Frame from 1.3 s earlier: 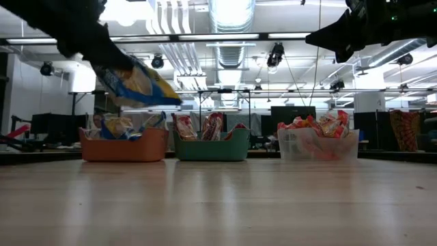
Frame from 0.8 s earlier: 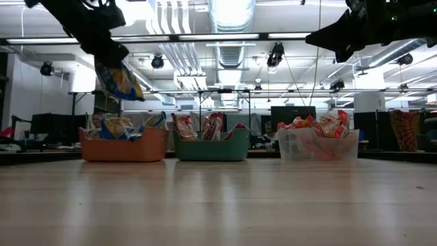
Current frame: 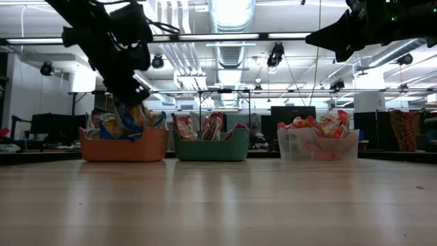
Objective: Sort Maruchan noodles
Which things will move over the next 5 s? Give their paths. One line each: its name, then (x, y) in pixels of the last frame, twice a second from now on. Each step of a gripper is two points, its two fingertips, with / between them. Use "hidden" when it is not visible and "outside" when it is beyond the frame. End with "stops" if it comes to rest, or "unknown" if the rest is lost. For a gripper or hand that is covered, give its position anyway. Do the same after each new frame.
blue and yellow noodle packet: (131, 116) (130, 126) (127, 123) (126, 122) (124, 127) stops
robot's left gripper: (134, 100)/(134, 100) (130, 118)/(132, 120) (126, 97)/(131, 103) (129, 99)/(136, 104) (126, 111)/(131, 115) (132, 73)/(134, 73) (115, 42)/(112, 39) (90, 28)/(83, 24) (79, 27)/(79, 27) (105, 51)/(105, 50) (106, 52)/(105, 52)
robot's right gripper: (305, 40)/(305, 40) (305, 40)/(305, 40) (306, 41)/(306, 41) (306, 41)/(306, 41) (306, 41)/(306, 41) (316, 55)/(316, 55) (326, 53)/(326, 53) (333, 53)/(333, 53) (340, 56)/(340, 56) (336, 66)/(336, 66) (335, 77)/(335, 77)

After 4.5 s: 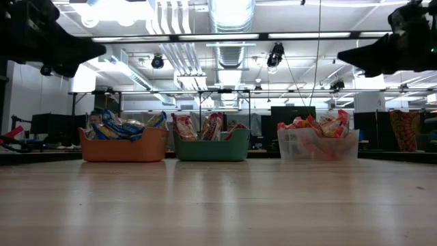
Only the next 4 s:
robot's right gripper: (336, 66)/(336, 66) (335, 77)/(335, 77) stops

